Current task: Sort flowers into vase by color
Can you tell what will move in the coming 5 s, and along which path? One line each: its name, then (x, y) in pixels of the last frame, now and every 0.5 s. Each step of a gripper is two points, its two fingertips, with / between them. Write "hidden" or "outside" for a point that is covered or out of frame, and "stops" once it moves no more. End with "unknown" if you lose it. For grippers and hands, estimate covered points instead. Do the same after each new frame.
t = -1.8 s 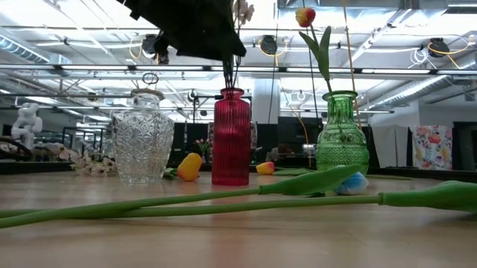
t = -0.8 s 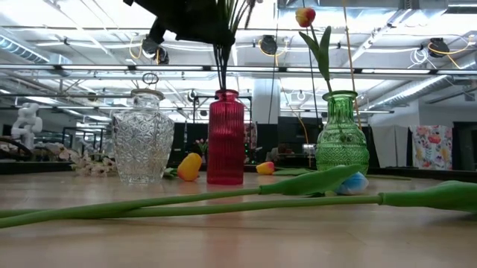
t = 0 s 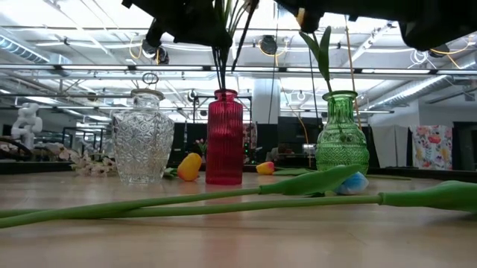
red ribbed glass vase: (224, 138) (224, 138) (227, 138) (227, 138) (223, 138) (216, 138) (212, 138) stops
white flower bunch: (224, 54) (224, 54) (223, 55) (223, 62) (221, 62) (214, 63) stops
white flower bunch: (244, 32) (241, 42) (245, 45) (245, 49) (240, 48) (232, 49) (225, 50) (223, 52) stops
robot's left gripper: (227, 43)/(230, 42) (226, 43)/(228, 42) (225, 43)/(228, 42) (226, 56)/(229, 55) (222, 53)/(226, 51) (210, 55)/(222, 51) (205, 54)/(221, 49) (194, 36)/(216, 20) (177, 22)/outside (176, 54)/(185, 48) (181, 57)/(189, 55)
robot's right gripper: outside (241, 6)/(241, 6) (236, 29)/(236, 29) (233, 46)/(235, 47) (233, 48)/(234, 49) (218, 49)/(219, 51) (215, 46)/(223, 54) (224, 36)/(234, 54) (244, 34)/(250, 53) (269, 1)/(267, 27) outside

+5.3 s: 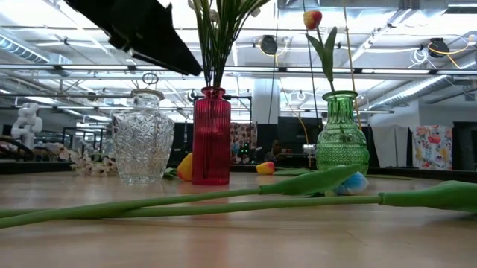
white flower bunch: (109, 164) (109, 164) (109, 164) (109, 164) (109, 164) (109, 164) (109, 164) (108, 164) (106, 163) (103, 162) (103, 143)
robot's left gripper: (190, 71)/(199, 72) (202, 85)/(212, 86) (203, 88)/(213, 88) (184, 45)/(185, 31) (145, 0)/outside (142, 65)/(151, 73) (143, 129)/(155, 131) (145, 158)/(158, 160) (143, 169)/(156, 171) (149, 170)/(151, 170) (153, 146)/(154, 146)

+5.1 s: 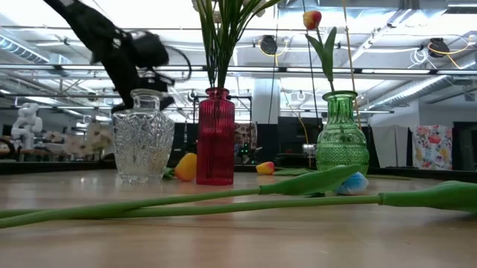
white flower bunch: (103, 138) (118, 69) (119, 24) (119, 7) (104, 7) (98, 5) hidden hidden hidden hidden (116, 4)
robot's left gripper: (155, 134)/(156, 134) (163, 49)/(164, 49) outside outside outside outside outside outside outside outside outside

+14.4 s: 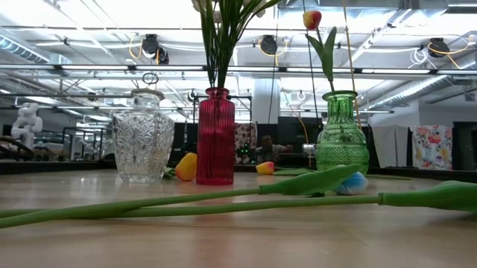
white flower bunch: (218, 69) (218, 69) (219, 69) (220, 69) (220, 69) (220, 69) (219, 66) (218, 62) (216, 57) (212, 49) (212, 49)
white flower bunch: (226, 61) (227, 61) (228, 61) (229, 61) (229, 61) (229, 61) (227, 59) (226, 56) (223, 52) (218, 45) (218, 45)
robot's left gripper: outside (243, 7)/outside outside (197, 48)/(221, 29) (203, 58)/(234, 40) (205, 67)/(237, 55) (214, 60)/(240, 51) (219, 46)/(231, 41) (221, 37)/(228, 33) (219, 31)/(225, 28) (217, 29)/(223, 26)

